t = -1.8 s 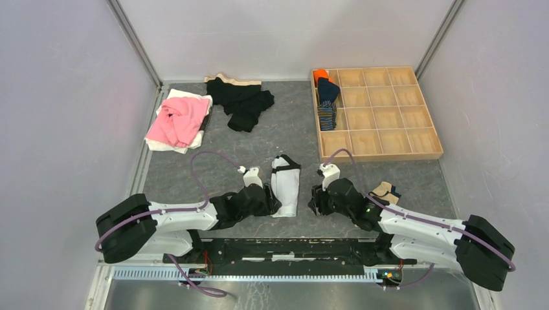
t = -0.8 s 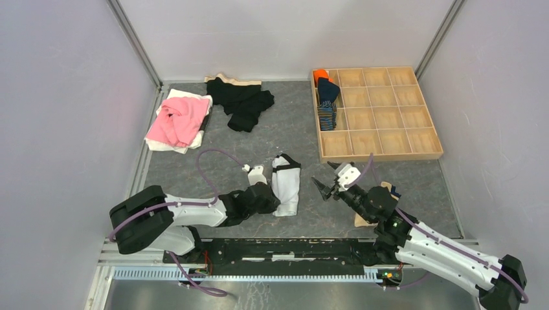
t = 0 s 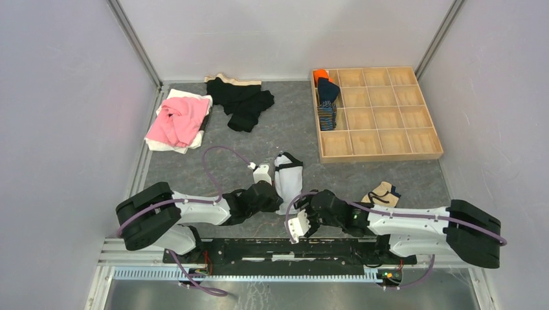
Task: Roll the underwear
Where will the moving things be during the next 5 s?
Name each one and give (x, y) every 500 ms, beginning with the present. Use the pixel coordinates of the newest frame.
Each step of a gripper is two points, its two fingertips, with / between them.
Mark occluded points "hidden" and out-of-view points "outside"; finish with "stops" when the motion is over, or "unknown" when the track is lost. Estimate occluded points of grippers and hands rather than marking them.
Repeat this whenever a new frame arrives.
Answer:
white underwear with black trim: (288, 183) (289, 183) (291, 183) (289, 187) (288, 192) (286, 197) (285, 195) (285, 193) (286, 192) stops
robot's left gripper: (281, 201)/(281, 201) (282, 201)/(282, 201) (282, 201)/(282, 201) (283, 200)/(283, 200) (262, 200)/(268, 200) (253, 195)/(258, 195) (256, 197)/(257, 197) (261, 197)/(261, 197) (275, 205)/(275, 205) (287, 212)/(287, 212) (284, 205)/(284, 205)
robot's right gripper: (304, 214)/(299, 197) (302, 212)/(297, 198) (298, 210)/(293, 198) (296, 208)/(295, 207) (291, 213)/(291, 213) (286, 221)/(286, 221) (288, 222)/(288, 222) (287, 216)/(287, 216) stops

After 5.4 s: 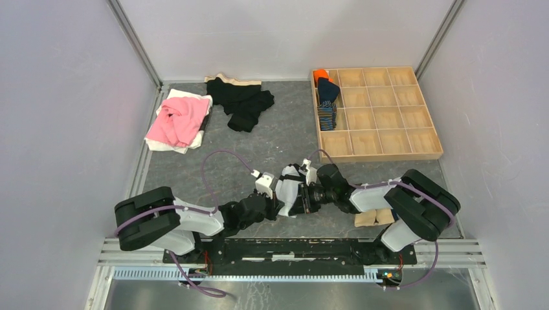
white underwear with black trim: (290, 190) (292, 189) (293, 189) (293, 189) (294, 188) (294, 187) (294, 187) (293, 190) (291, 199) (291, 208) (292, 214)
robot's left gripper: (283, 202)/(283, 202) (286, 201)/(286, 201) (287, 201)/(287, 201) (287, 201)/(287, 201) (289, 200)/(289, 200) (289, 200)/(289, 200) (290, 200)/(290, 200) (279, 196)/(279, 196) (273, 195)/(273, 195) (278, 203)/(278, 203) (292, 212)/(292, 212)
robot's right gripper: (289, 213)/(291, 213) (297, 213)/(301, 212) (307, 190)/(318, 182) (300, 189)/(310, 172) (299, 225)/(296, 209) (295, 219)/(292, 208) (295, 210)/(295, 210) (295, 213)/(295, 213) (291, 216)/(291, 216) (290, 226)/(290, 226) (293, 230)/(293, 230)

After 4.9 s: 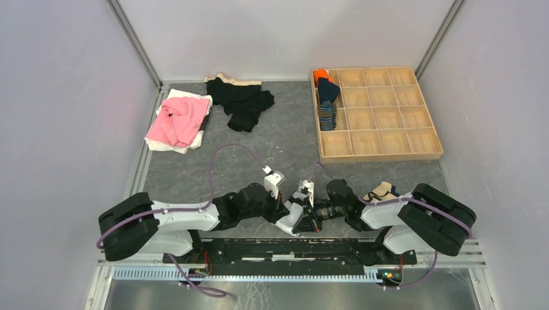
white underwear with black trim: (293, 214) (291, 215) (289, 212) (287, 210) (285, 207) (285, 204) (287, 203) stops
robot's left gripper: (289, 212)/(289, 212) (298, 215)/(298, 215) (285, 213)/(285, 213) (278, 211)/(278, 211) (279, 201)/(279, 201) (283, 216)/(283, 216) (284, 214)/(284, 214) (284, 210)/(284, 210) (282, 207)/(282, 207) stops
robot's right gripper: (292, 230)/(292, 230) (294, 230)/(294, 230) (294, 231)/(294, 231) (293, 227)/(293, 227) (293, 224)/(293, 224) (292, 219)/(292, 219) (293, 218)/(293, 218) (294, 216)/(294, 216) (294, 213)/(296, 212) (296, 206)/(301, 204) (301, 195)/(310, 184)

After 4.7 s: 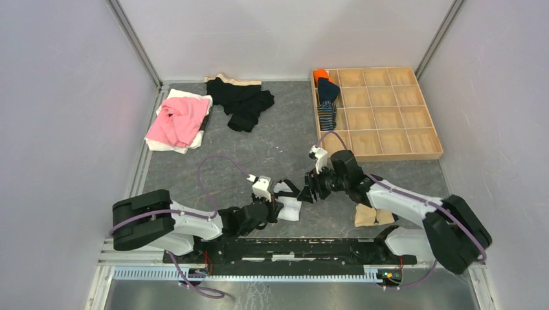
robot's left gripper: (283, 205)/(283, 205) (284, 204)/(284, 204) (285, 204)/(285, 204) (286, 204)/(286, 204) (287, 204)/(287, 204) (288, 203)/(288, 203) (267, 195)/(267, 195) (263, 198)/(263, 198) (265, 201)/(265, 201) (272, 204)/(272, 204) (279, 208)/(279, 208)
robot's right gripper: (298, 198)/(306, 191) (295, 205)/(301, 190) (294, 200)/(302, 179) (296, 224)/(292, 207) (295, 221)/(291, 210) (295, 214)/(295, 214) (293, 217)/(293, 217) (287, 218)/(287, 218) (287, 218)/(287, 218) (290, 215)/(290, 215) (293, 213)/(293, 213)

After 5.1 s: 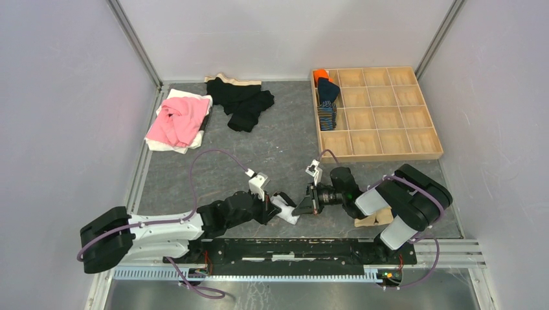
robot's left gripper: (281, 209)/(281, 209) (283, 205)/(283, 205) (284, 202)/(284, 202) (281, 201)/(281, 201) (281, 201)/(281, 201) (280, 201)/(280, 201) (280, 201)/(280, 201) (280, 201)/(280, 201) (280, 201)/(280, 201) (280, 202)/(280, 202) (274, 200)/(274, 200)
robot's right gripper: (293, 212)/(293, 212) (293, 212)/(293, 212) (293, 211)/(295, 210) (293, 203)/(300, 195) (289, 202)/(297, 190) (305, 165)/(323, 150) (291, 181)/(301, 164) (283, 207)/(285, 191) (280, 206)/(280, 190) (281, 208)/(281, 202) (281, 208)/(281, 204)

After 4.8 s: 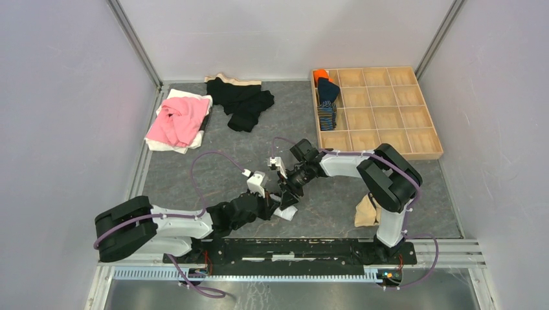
white underwear with black trim: (284, 206) (286, 200) (304, 146) (325, 137) (330, 137) stops
robot's left gripper: (279, 202)/(279, 202) (265, 195)/(265, 195) (253, 201)/(259, 202) (255, 205)/(263, 207) (256, 206)/(264, 207) stops
robot's right gripper: (281, 208)/(280, 203) (286, 207)/(286, 203) (306, 147)/(309, 144) (337, 131)/(340, 130) (330, 137)/(333, 136) (329, 140)/(332, 139) (329, 142)/(335, 141) (329, 141)/(340, 139) (330, 138)/(343, 135) (326, 135)/(344, 132) (323, 140)/(341, 138)

